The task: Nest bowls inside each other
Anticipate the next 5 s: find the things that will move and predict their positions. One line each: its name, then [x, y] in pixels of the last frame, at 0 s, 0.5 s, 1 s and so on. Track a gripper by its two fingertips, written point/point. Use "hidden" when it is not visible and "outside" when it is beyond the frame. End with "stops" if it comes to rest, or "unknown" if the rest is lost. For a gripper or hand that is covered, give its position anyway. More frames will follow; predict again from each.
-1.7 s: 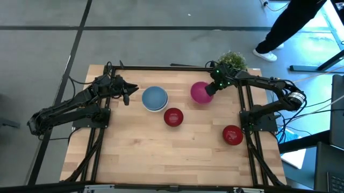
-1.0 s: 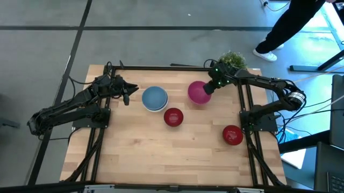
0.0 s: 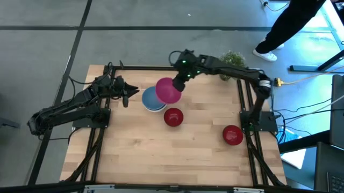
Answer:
pink bowl: [168, 91] [163, 92] [159, 93] [156, 94] [156, 96] stops
robot's left gripper: [138, 88]/[139, 90] [134, 87]/[135, 90] stops
robot's right gripper: [174, 81]/[174, 81] [162, 85]/[162, 85] [161, 86]/[161, 86] [161, 84]/[161, 84] [161, 87]/[162, 86] [159, 88]/[160, 85] [159, 81]/[160, 77] [164, 81]/[165, 76] [159, 72]/[160, 67] [157, 71]/[157, 68] [172, 71]/[172, 69]

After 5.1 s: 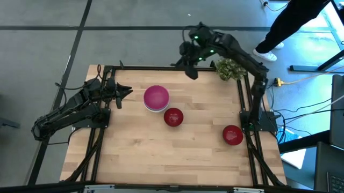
robot's right gripper: [175, 69]/[175, 67] [187, 68]/[188, 67] [207, 81]/[207, 80] [215, 96]/[215, 95] [217, 99]/[217, 97] [217, 105]/[217, 103] [223, 111]/[222, 109] [234, 119]/[235, 118] [234, 120]/[235, 119] [233, 119]/[233, 115] [241, 122]/[241, 118]

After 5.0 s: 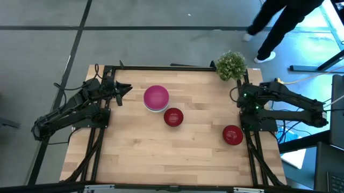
red bowl: [233, 135] [233, 135] [233, 135] [233, 135] [231, 135] [229, 135] [227, 135] [216, 132] [196, 118] [184, 116] [177, 115]
robot's right gripper: [241, 122]/[241, 118] [235, 125]/[235, 121] [232, 130]/[232, 126] [231, 129]/[231, 125] [230, 129]/[231, 125] [230, 128]/[231, 125] [228, 127]/[229, 127] [218, 125]/[218, 124] [198, 110]/[198, 110] [181, 105]/[181, 105] [177, 107]/[177, 107]

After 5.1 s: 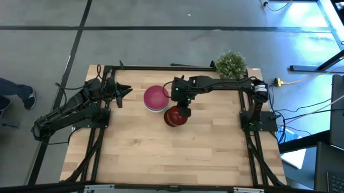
red bowl: [177, 115] [175, 114] [168, 103] [162, 98] [160, 98] stops
robot's right gripper: [177, 107]/[177, 107] [176, 107]/[176, 107] [169, 95]/[169, 95] [161, 89]/[161, 88] [160, 89]/[160, 89] [159, 91]/[159, 87] [159, 83]/[159, 80] [163, 80]/[163, 77] [157, 89]/[157, 88] [176, 91]/[176, 90] [189, 101]/[189, 100]

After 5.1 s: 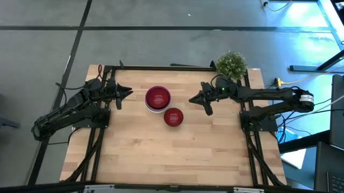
robot's left gripper: [132, 89]/[133, 91] [132, 89]/[133, 91] [134, 93]/[135, 95] [144, 100]/[144, 103] [153, 105]/[153, 108] [157, 113]/[156, 115] [165, 116]/[165, 119] [167, 120]/[166, 123] [167, 121]/[166, 124] [168, 120]/[167, 123] [168, 123]/[167, 126]

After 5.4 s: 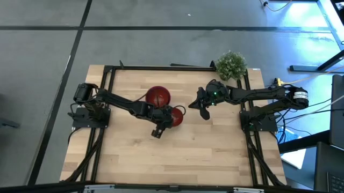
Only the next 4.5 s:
red bowl: [173, 117] [174, 116] [172, 115] [178, 112] [177, 97] [169, 94] [162, 95] [157, 95] stops
robot's left gripper: [171, 123]/[170, 126] [170, 122]/[169, 125] [170, 123]/[170, 123] [177, 123]/[177, 123] [176, 105]/[176, 105] [159, 96]/[159, 96] [154, 100]/[154, 100] [156, 104]/[156, 104] [159, 100]/[159, 102] [157, 90]/[157, 92]

